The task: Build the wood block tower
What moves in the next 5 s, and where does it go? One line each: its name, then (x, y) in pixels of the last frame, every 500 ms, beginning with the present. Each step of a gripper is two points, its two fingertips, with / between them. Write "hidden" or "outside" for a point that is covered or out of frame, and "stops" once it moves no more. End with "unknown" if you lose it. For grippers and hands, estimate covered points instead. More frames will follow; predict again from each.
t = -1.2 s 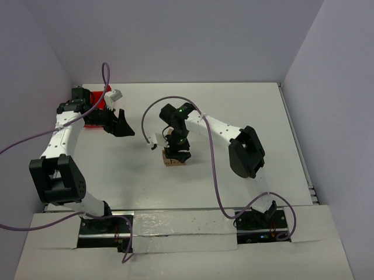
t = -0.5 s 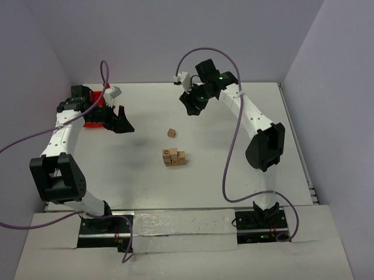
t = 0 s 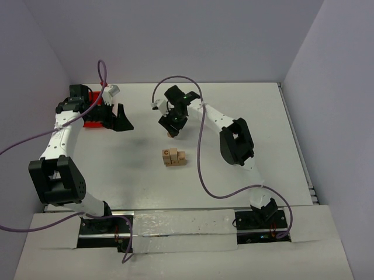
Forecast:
small wooden cube: (171, 133) (171, 133) (171, 133) (178, 130) (196, 127) (194, 136) (189, 147) (185, 150) (183, 150) stops
robot's right gripper: (172, 137)/(177, 129) (172, 136)/(177, 128) (170, 137)/(174, 130) (175, 138)/(177, 133) (198, 128)/(199, 121) (196, 144)/(195, 137) (190, 151)/(189, 144) (187, 154)/(186, 147) (185, 153)/(184, 146) stops

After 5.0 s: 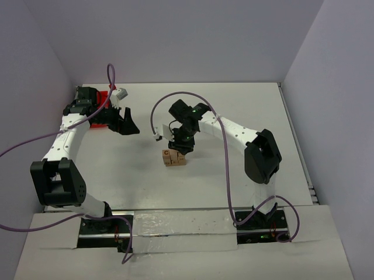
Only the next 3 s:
robot's left gripper: (129, 125)/(140, 131) (128, 125)/(139, 131) (128, 125)/(139, 131) (128, 126)/(138, 131) (128, 126)/(138, 132) (129, 122)/(141, 127) (127, 111)/(141, 114)
robot's right gripper: (183, 154)/(182, 148) (182, 154)/(181, 147) (182, 154)/(181, 148) (181, 156)/(180, 148) (182, 160)/(180, 144) (184, 145)/(187, 125) (218, 112)/(235, 105)

